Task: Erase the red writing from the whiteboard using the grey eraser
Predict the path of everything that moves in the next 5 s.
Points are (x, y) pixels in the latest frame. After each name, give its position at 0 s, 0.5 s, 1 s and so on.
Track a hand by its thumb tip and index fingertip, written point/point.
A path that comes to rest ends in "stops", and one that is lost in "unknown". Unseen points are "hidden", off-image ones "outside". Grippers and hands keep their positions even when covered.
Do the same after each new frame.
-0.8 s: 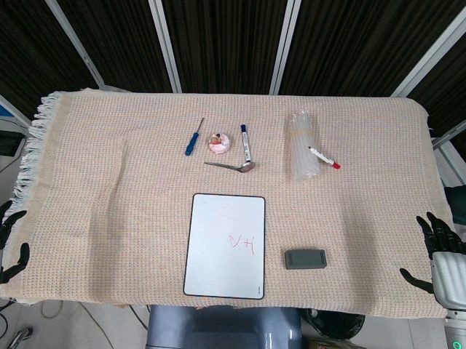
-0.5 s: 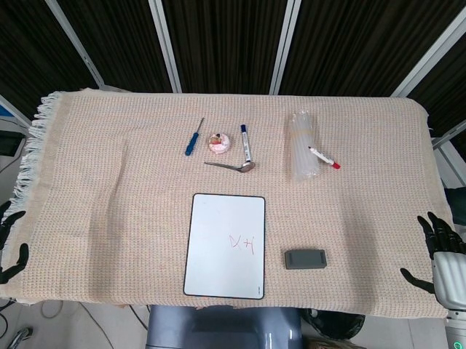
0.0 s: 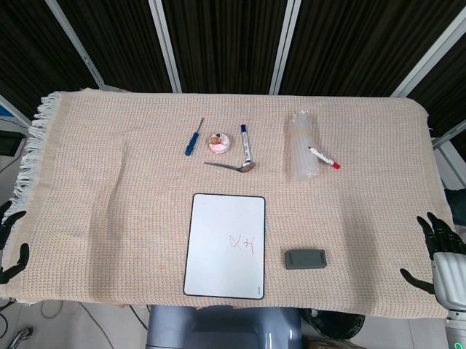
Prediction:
grey eraser: (305, 259) (305, 259) (305, 259) (305, 259) (305, 259) (305, 259) (303, 259) (291, 250) (262, 234) (246, 229) (240, 239)
right hand: (400, 270)/(417, 217) (386, 282)/(392, 227) (353, 278)/(349, 231) (325, 275)/(313, 236) (318, 274)/(307, 244) (309, 271)/(302, 247) (305, 269)/(298, 248) (292, 260)/(285, 239) (263, 244)/(256, 223) (246, 239)/(241, 218) (240, 249)/(235, 229)

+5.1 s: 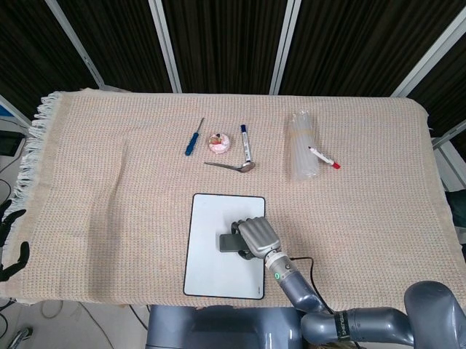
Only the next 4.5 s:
grey eraser: (240, 242) (242, 256) (246, 240) (247, 229) (260, 239) (286, 242) (313, 233) stops
right hand: (240, 252)/(234, 232) (243, 266)/(235, 247) (245, 251)/(240, 230) (246, 239)/(243, 218) (259, 249)/(255, 228) (286, 252)/(281, 232) (312, 244)/(309, 222) (320, 246)/(312, 198) (357, 253)/(358, 198) (380, 269)/(391, 217)

